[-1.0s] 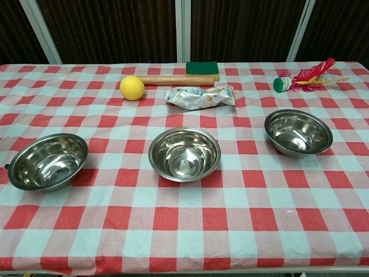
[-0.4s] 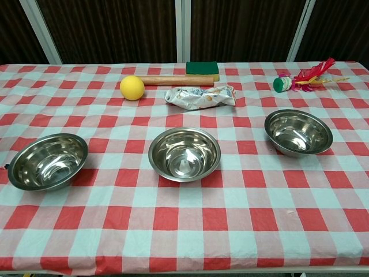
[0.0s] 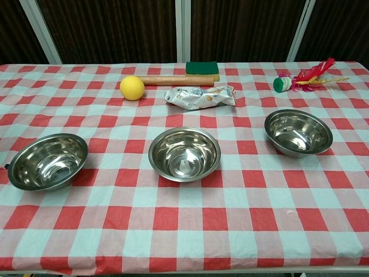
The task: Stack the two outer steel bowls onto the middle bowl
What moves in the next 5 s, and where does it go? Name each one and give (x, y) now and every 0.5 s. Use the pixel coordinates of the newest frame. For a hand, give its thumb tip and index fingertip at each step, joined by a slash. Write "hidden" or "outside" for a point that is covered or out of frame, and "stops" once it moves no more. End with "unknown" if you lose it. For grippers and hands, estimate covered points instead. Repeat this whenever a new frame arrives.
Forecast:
steel bowl: (298, 133) (298, 133) (298, 133) (296, 131) (290, 124) (278, 113) (241, 113) (192, 132) (183, 155) stops
right robot hand: outside (342, 164)/(300, 120) (318, 171)/(287, 141) (298, 155)/(285, 142) (293, 144)/(283, 134) (285, 132)/(274, 120) (254, 129)/(241, 117) (209, 150)/(195, 136) (231, 168)/(166, 116) (278, 112)/(213, 42) outside

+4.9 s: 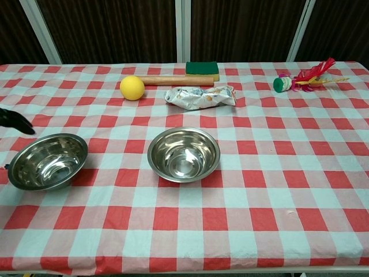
steel bowl: (48, 162) (48, 162) (48, 162) (48, 162) (50, 160) (57, 159) (65, 139) (118, 129) (166, 131) (181, 146) (184, 156)
left robot hand: (0, 182)/(33, 133) (19, 193)/(64, 148) (24, 201)/(67, 163) (35, 198)/(60, 173) (48, 191)/(53, 178) (54, 188)/(48, 179) (62, 170)/(52, 161) (113, 162)/(103, 153) (157, 164)/(148, 156) (151, 164)/(183, 138) (73, 126)/(115, 78)

